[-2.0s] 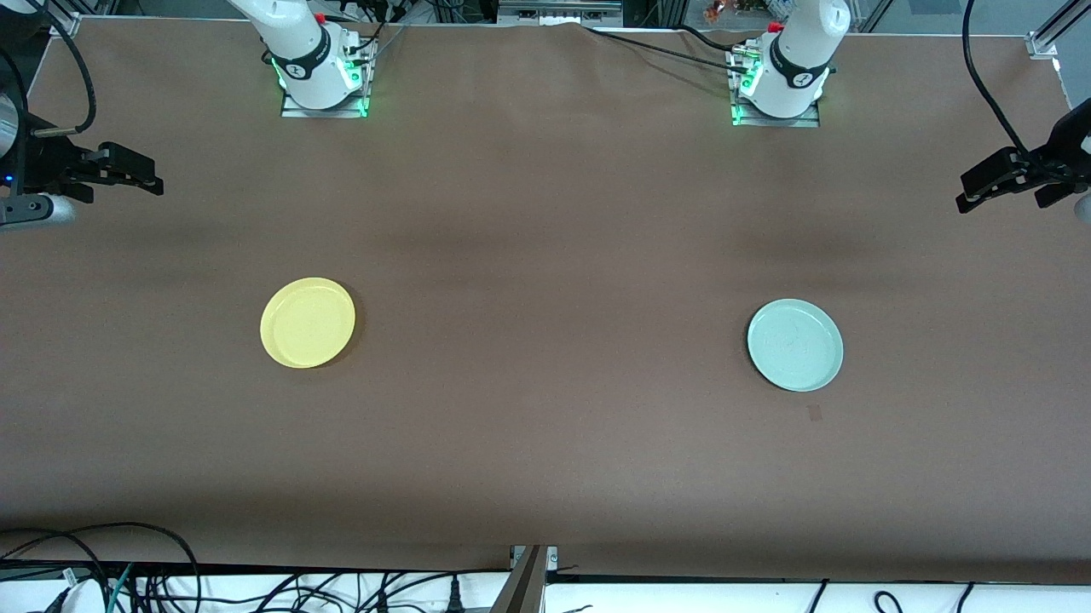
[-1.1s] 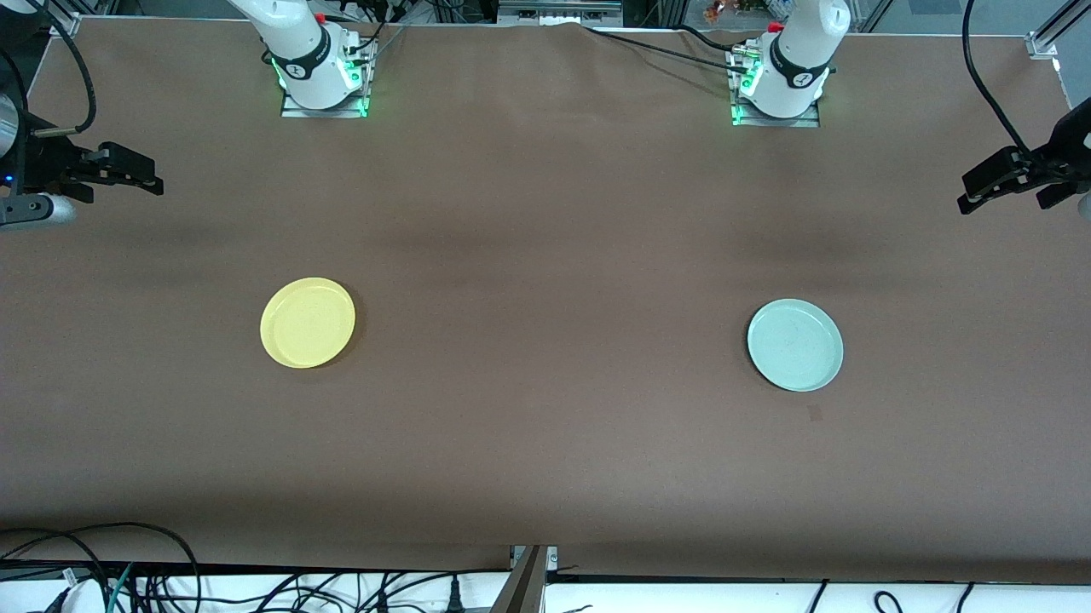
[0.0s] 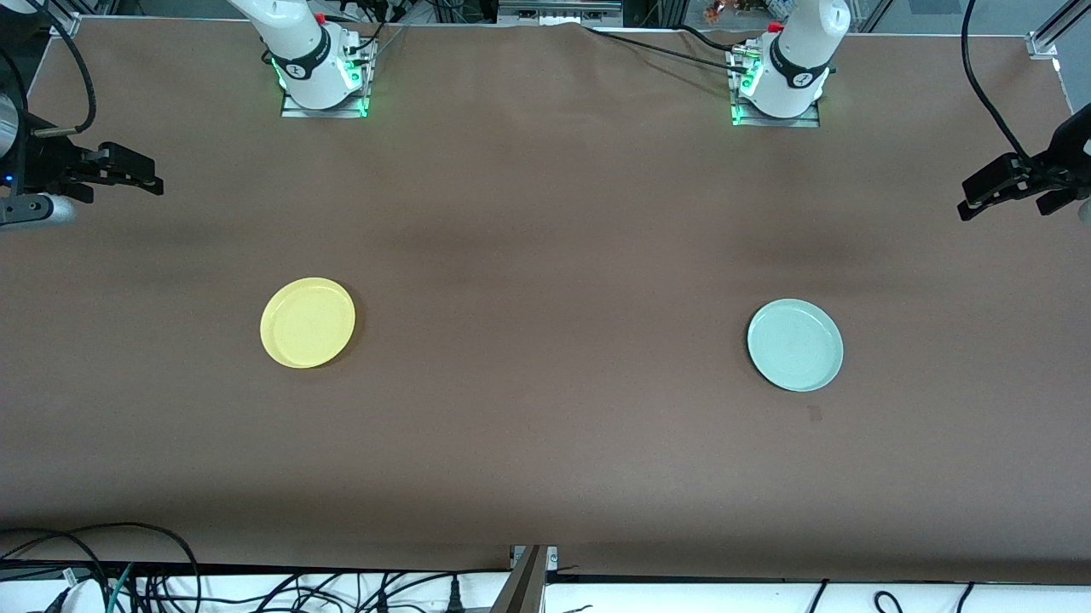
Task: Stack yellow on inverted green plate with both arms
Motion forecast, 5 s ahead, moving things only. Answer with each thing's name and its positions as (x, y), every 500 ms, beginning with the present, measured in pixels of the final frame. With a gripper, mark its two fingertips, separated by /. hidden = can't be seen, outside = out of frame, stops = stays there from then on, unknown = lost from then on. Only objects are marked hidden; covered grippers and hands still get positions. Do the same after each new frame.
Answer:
robot's left gripper: (964, 213)/(1037, 208) (953, 218)/(1026, 214) (953, 218)/(1025, 213) (948, 218)/(1018, 213) (934, 225)/(1002, 219) (908, 256)/(969, 250) (867, 298)/(920, 292) (840, 321)/(886, 314) (823, 328)/(866, 321) (819, 329)/(851, 324) (830, 323)/(835, 322)

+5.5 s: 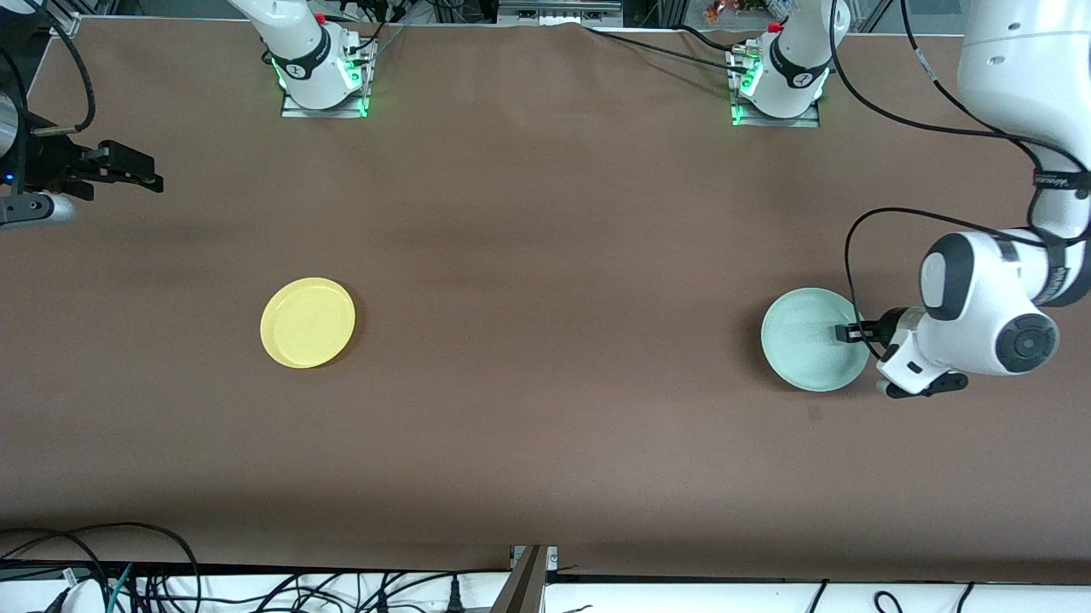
pale green plate: (815, 339) (762, 335) (709, 331) (671, 332) (637, 335) (604, 338) (590, 337) (584, 334) (578, 331) (558, 311) (523, 277)
robot's left gripper: (852, 327)/(856, 327) (870, 332)/(876, 332) (772, 323)/(778, 323) (677, 308)/(681, 308) (633, 309)/(635, 308) (623, 326)/(625, 325) (625, 333)/(627, 332) (617, 328)/(618, 326) (595, 314)/(599, 308) (558, 287)/(577, 267) (512, 255)/(537, 240)

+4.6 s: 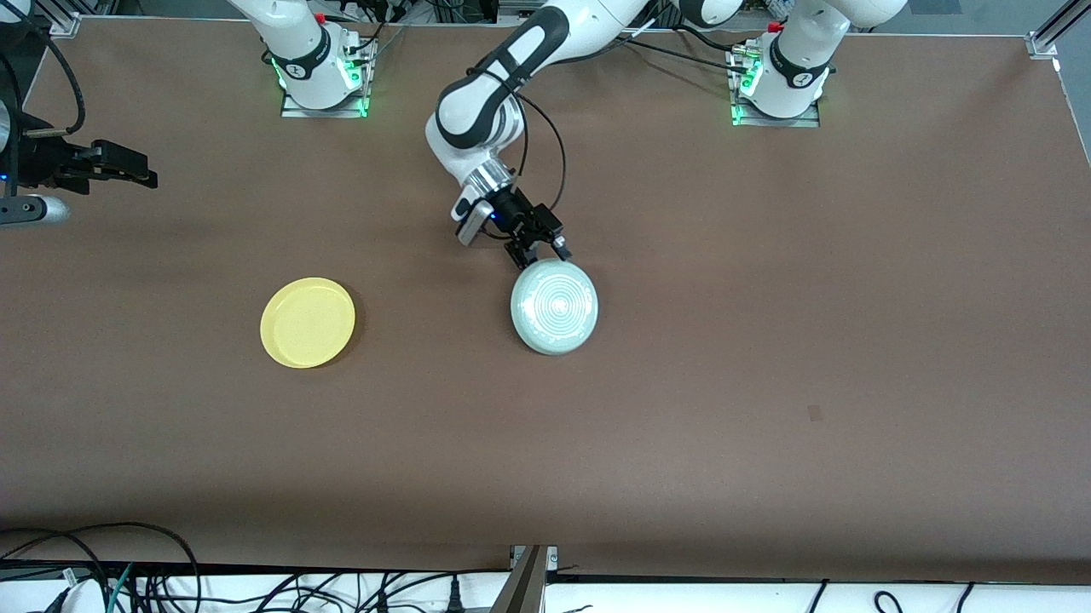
pale green plate: (554, 306) (517, 271) (481, 255) (487, 289) (510, 332) (534, 355) (555, 368) (575, 380) stops
robot's left gripper: (550, 281)/(570, 261) (502, 250)/(528, 237) (451, 242)/(489, 239) (445, 278)/(487, 279) (478, 333)/(521, 341) (444, 300)/(489, 308) (465, 313)/(507, 328) (534, 352)/(575, 372) (551, 344)/(595, 362) (628, 369)/(682, 377) (719, 306)/(785, 312)
robot's right gripper: (89, 187)/(152, 181) (90, 187)/(152, 181) (91, 186)/(153, 180) (91, 186)/(153, 180) (91, 186)/(153, 180) (91, 186)/(153, 180) (91, 186)/(153, 180) (92, 186)/(154, 180) (92, 186)/(154, 180) (93, 188)/(155, 182) (136, 221)/(191, 216)

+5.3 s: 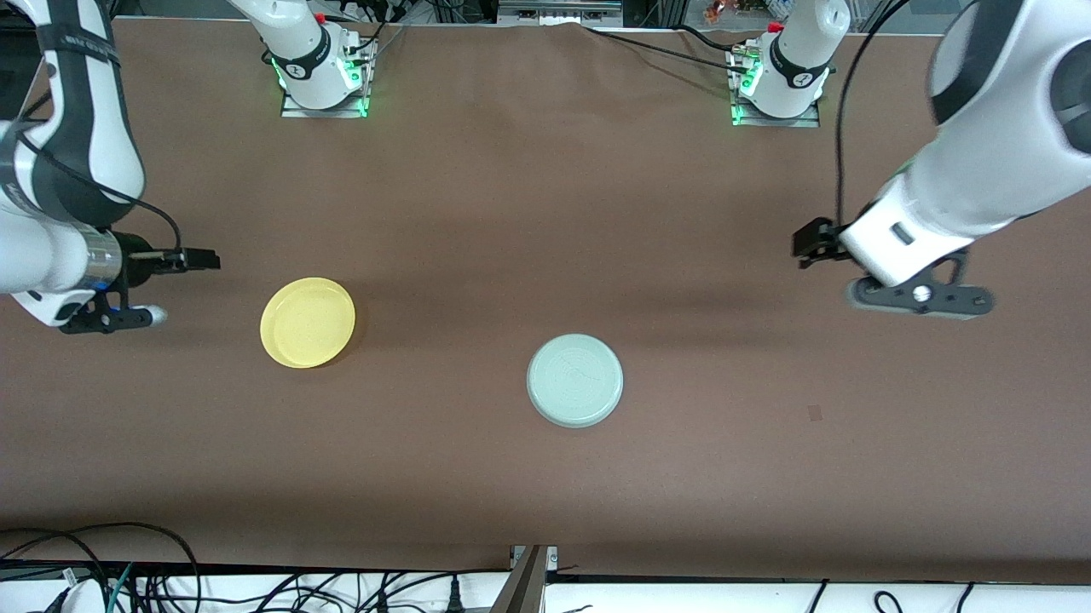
yellow plate: (307, 322) (307, 322) (307, 322) (310, 322) (389, 329) (486, 348) (552, 384) (584, 378) (580, 378) (572, 378) (571, 378)
robot's left gripper: (805, 260)/(877, 267) (881, 207)/(952, 208) (887, 200)/(956, 200) (921, 215)/(992, 219) (913, 241)/(982, 244) stops
robot's right gripper: (163, 267)/(215, 263) (221, 313)/(266, 310) (254, 318)/(277, 317) (268, 319)/(270, 319) (339, 323)/(340, 323) (444, 336)/(445, 336) (508, 370)/(510, 370) (545, 362)/(546, 362) (536, 365)/(538, 366) (533, 360)/(534, 360) (517, 359)/(541, 362)

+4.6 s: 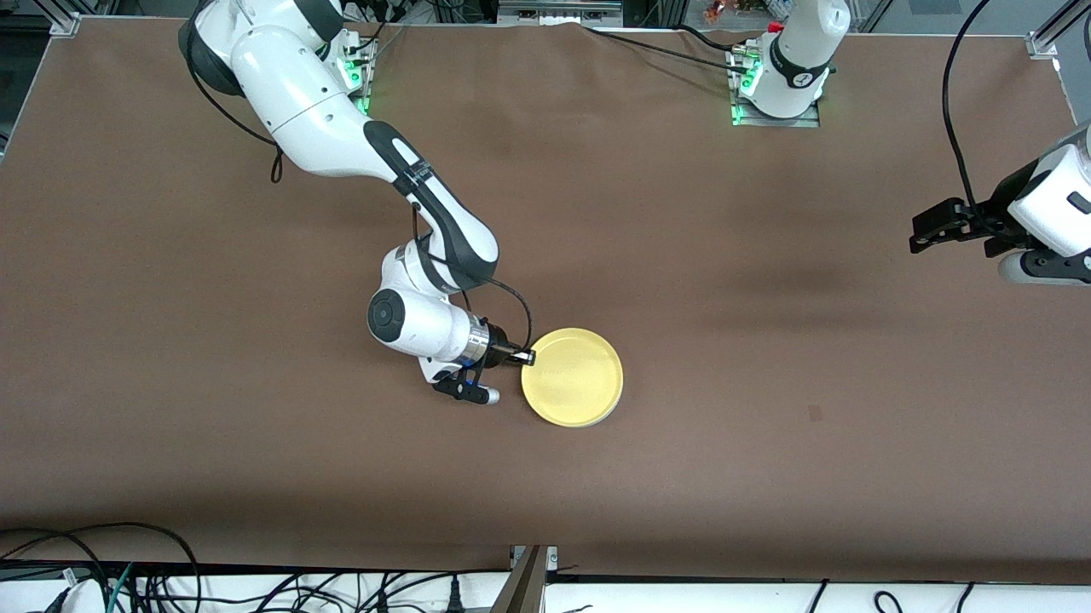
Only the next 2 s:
robot's right gripper: (530, 360)/(533, 361) (509, 358)/(538, 362) (384, 338)/(436, 343) (238, 288)/(301, 298) (143, 264)/(205, 267)

